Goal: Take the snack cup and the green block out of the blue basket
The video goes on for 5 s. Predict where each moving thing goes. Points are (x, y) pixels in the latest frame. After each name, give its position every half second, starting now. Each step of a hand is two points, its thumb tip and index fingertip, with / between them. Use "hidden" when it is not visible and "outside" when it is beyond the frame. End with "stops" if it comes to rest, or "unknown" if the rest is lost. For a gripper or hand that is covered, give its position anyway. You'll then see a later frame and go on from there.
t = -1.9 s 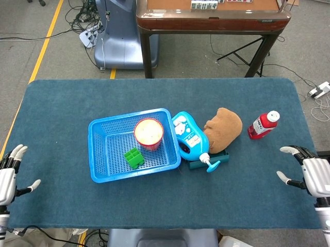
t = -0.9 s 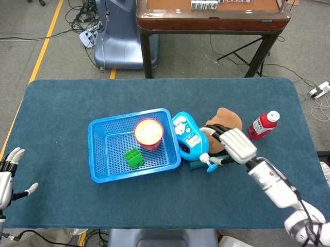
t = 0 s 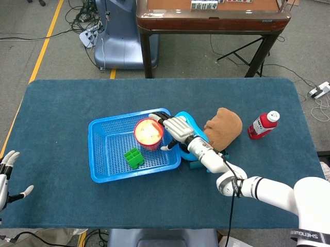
red snack cup: (149, 134) (148, 135) (143, 139) (144, 130) (169, 110) (199, 90) (199, 103) (200, 106) stops
left robot hand: (34, 186)/(20, 153) (32, 186)/(19, 153) (31, 187)/(17, 154) (29, 186)/(15, 154) (30, 187)/(16, 154) (31, 187)/(18, 154) (31, 188)/(17, 155) (35, 184)/(23, 150) (42, 177)/(34, 143) (73, 164)/(74, 132) (104, 160)/(115, 132)
right robot hand: (161, 148)/(149, 115) (153, 150)/(141, 118) (143, 152)/(134, 124) (141, 143)/(134, 113) (163, 123)/(162, 92) (191, 101)/(196, 70) (194, 110)/(196, 83) (205, 114)/(205, 84) (219, 117)/(219, 85) (244, 139)/(245, 105) (253, 148)/(255, 114)

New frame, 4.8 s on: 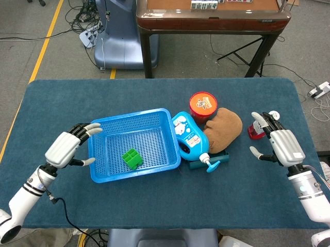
green block: (133, 158) (133, 158) (133, 158) (134, 155) (130, 147) (126, 144) (126, 145) (127, 146) (127, 147) (125, 144) (102, 127)
left robot hand: (95, 159)/(102, 130) (119, 161)/(134, 136) (126, 162)/(143, 139) (132, 159)/(148, 138) (128, 150)/(142, 128) (124, 151)/(138, 127) (122, 158)/(138, 135) (122, 157)/(138, 137) (126, 156)/(137, 140) (125, 153)/(134, 136) (105, 137)/(109, 118)
right robot hand: (251, 147)/(252, 113) (256, 148)/(259, 114) (258, 148)/(261, 114) (260, 148)/(265, 114) (261, 148)/(266, 114) (262, 149)/(267, 115) (263, 150)/(270, 116) stops

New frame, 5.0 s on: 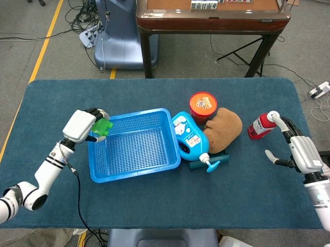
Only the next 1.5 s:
green block: (102, 127) (69, 121) (74, 133) (81, 135)
left robot hand: (105, 137)/(109, 118) (75, 130)/(74, 110) (75, 138)/(74, 107) (69, 143)/(62, 109)
right robot hand: (266, 150)/(272, 115) (266, 151)/(273, 116) (268, 152)/(274, 116) (276, 155)/(283, 121)

